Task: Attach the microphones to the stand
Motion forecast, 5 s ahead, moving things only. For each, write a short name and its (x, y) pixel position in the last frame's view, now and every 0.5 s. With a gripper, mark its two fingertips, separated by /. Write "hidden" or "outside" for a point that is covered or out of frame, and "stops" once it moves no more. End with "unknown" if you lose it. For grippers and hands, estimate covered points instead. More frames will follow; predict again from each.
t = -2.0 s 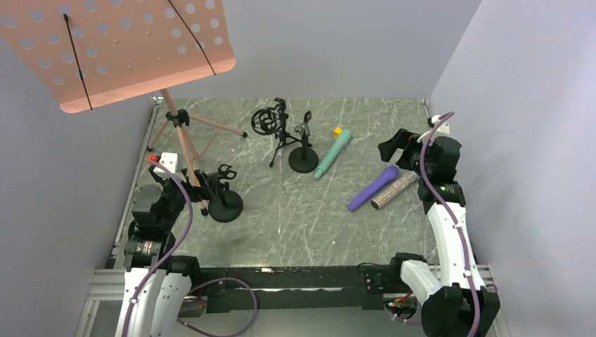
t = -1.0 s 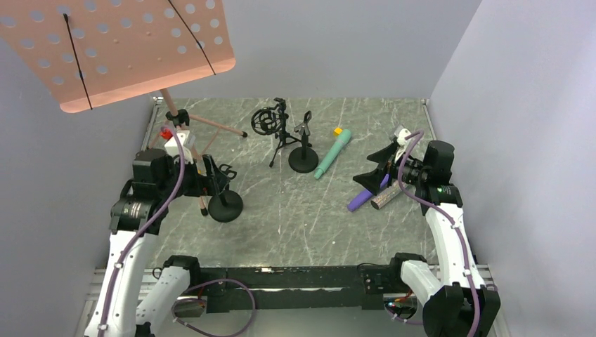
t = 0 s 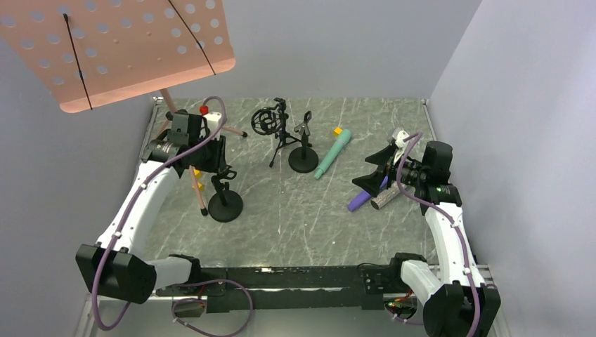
black round-base microphone stand with ring clip: (224, 196) (236, 196) (287, 193) (300, 197) stops
mint green microphone: (334, 153) (334, 153) (334, 153) (334, 153) (334, 153) (334, 153) (334, 153) (337, 154) (341, 156) (345, 156) (352, 141)
robot's left gripper: (217, 165)/(226, 167) (229, 166)/(229, 166) (283, 163)/(283, 163) (306, 176)/(307, 178) (299, 158)/(309, 175) (259, 192)/(278, 212) (245, 200)/(266, 211) (241, 203)/(262, 209) (239, 206)/(261, 212) (245, 205)/(264, 211) (274, 179)/(289, 188)
robot's right gripper: (353, 179)/(365, 159) (353, 179)/(365, 159) (352, 180)/(364, 159) (350, 183)/(361, 161) (350, 185)/(361, 163) (350, 181)/(363, 163) (353, 150)/(373, 155) (330, 153)/(352, 159) (325, 154)/(343, 158) (340, 161)/(348, 164) (347, 146)/(354, 145)

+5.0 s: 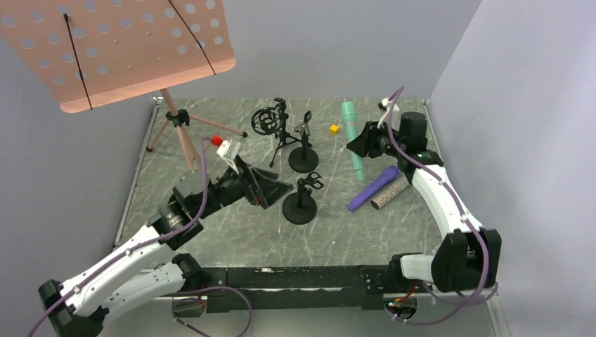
mint green microphone: (353, 140) (340, 151) (336, 159) (336, 161) (335, 163) (329, 167) (290, 165) (265, 167) (263, 169) (275, 164) (292, 153)
robot's left gripper: (278, 175)/(292, 185) (314, 151)/(330, 158) (334, 143)/(346, 150) (340, 147)/(349, 154) (341, 151)/(347, 155) (334, 157)/(340, 162) (294, 153)/(301, 163) (266, 156)/(276, 166) (265, 158)/(275, 168) (279, 152)/(289, 162) (296, 141)/(306, 151)
robot's right gripper: (347, 145)/(354, 143) (339, 163)/(341, 157) (337, 172)/(337, 165) (337, 173)/(336, 166) (336, 174)/(336, 167) (337, 181)/(335, 165) (339, 186)/(338, 162) (331, 183)/(331, 179) (322, 180)/(322, 180) (318, 182)/(318, 181) (319, 188)/(318, 182)

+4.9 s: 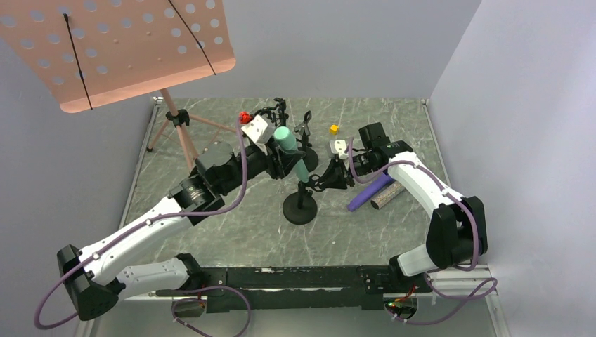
mint green microphone: (292, 154) (298, 151) (299, 155) (299, 157) (299, 162) (304, 166) (306, 169) (309, 172) stops
robot's left gripper: (294, 142)/(304, 152) (302, 138)/(311, 148) (301, 146)/(310, 154) (302, 146)/(310, 154) (302, 156)/(310, 164) (307, 158)/(315, 167) (308, 165)/(315, 173) (309, 169)/(316, 178) (309, 173)/(315, 181) (292, 172)/(308, 188) (255, 187)/(274, 203)
robot's right gripper: (319, 188)/(318, 182) (319, 189)/(317, 182) (319, 189)/(317, 182) (320, 189)/(318, 181) (320, 190)/(318, 181) (322, 192)/(319, 181) (325, 196)/(322, 182) (326, 195)/(323, 181) (329, 194)/(326, 178) (328, 195)/(325, 177) (321, 187)/(316, 162)

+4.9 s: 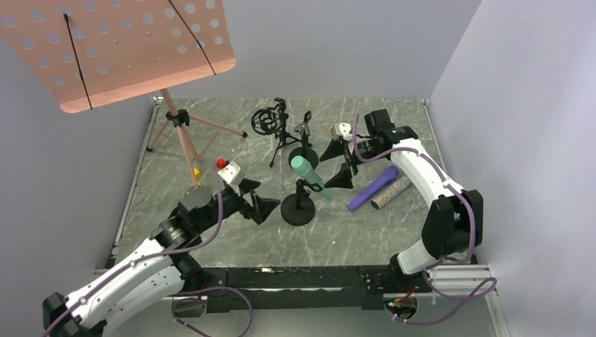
black round-base microphone stand with ring clip: (299, 203) (299, 203) (304, 200) (355, 148) (379, 132) stops
mint green microphone: (311, 176) (311, 176) (314, 172) (370, 122) (394, 108) (400, 110) stops
robot's left gripper: (260, 183)/(279, 200) (243, 199)/(263, 210) (242, 201)/(261, 211) (243, 201)/(263, 211) (243, 200)/(262, 210) (246, 203)/(265, 213) (251, 198)/(271, 208) (252, 166)/(273, 173) (249, 144)/(267, 139) (248, 140)/(263, 128) (249, 134)/(256, 127)
robot's right gripper: (324, 186)/(319, 161) (312, 191)/(307, 172) (314, 187)/(312, 177) (363, 135)/(368, 127) (386, 114)/(394, 111) (388, 113)/(409, 105) (401, 112)/(426, 102) (369, 160)/(384, 147) (368, 163)/(380, 149) stops

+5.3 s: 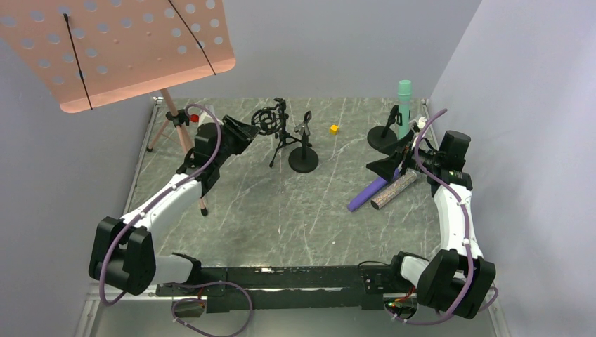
black tripod stand with shock mount: (276, 128) (277, 126) (277, 126) (272, 127) (260, 133) (251, 146) (249, 159) (249, 167) (248, 170) stops
robot's left gripper: (253, 134)/(259, 127) (258, 131)/(261, 126) (259, 126)/(260, 124) (255, 125)/(256, 123) (245, 133)/(246, 131) (236, 146)/(237, 144) (234, 161)/(234, 159) (235, 175)/(235, 173) (235, 190)/(235, 178) (220, 198)/(231, 193) (231, 200)/(247, 211)
robot's right gripper: (367, 164)/(379, 149) (367, 164)/(379, 150) (367, 165)/(379, 151) (367, 165)/(379, 151) (367, 165)/(379, 151) (367, 165)/(379, 151) (366, 166)/(378, 151) (365, 166)/(377, 151) (364, 166)/(376, 152) (366, 171)/(379, 155) (383, 175)/(405, 177)

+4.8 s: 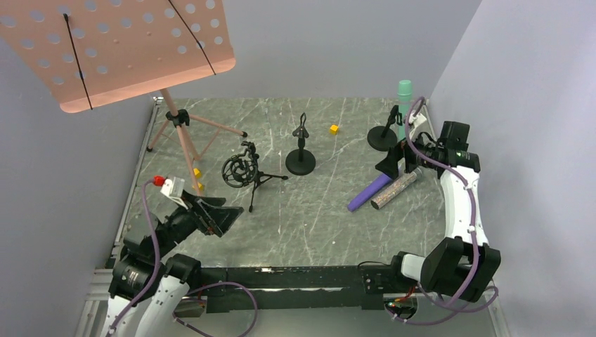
glittery microphone with silver head: (397, 187) (397, 187) (397, 187) (398, 188) (402, 190) (405, 179) (406, 159) (360, 158) (352, 163) (345, 169) (339, 174)
robot's left gripper: (225, 199)/(242, 207) (230, 201)/(245, 217) (227, 202)/(243, 219) (228, 201)/(244, 217) (229, 202)/(244, 219) (233, 202)/(246, 221) (248, 187)/(255, 207) (306, 172)/(319, 189) (340, 172)/(357, 187) (353, 169)/(362, 176) (345, 176)/(351, 182)
robot's right gripper: (376, 166)/(394, 153) (396, 179)/(414, 190) (403, 173)/(417, 185) (405, 175)/(418, 185) (403, 177)/(416, 187) (418, 170)/(427, 177) (417, 145)/(428, 148) (352, 149)/(357, 142) (345, 160)/(347, 152) (345, 164)/(346, 155) (346, 173)/(348, 151)

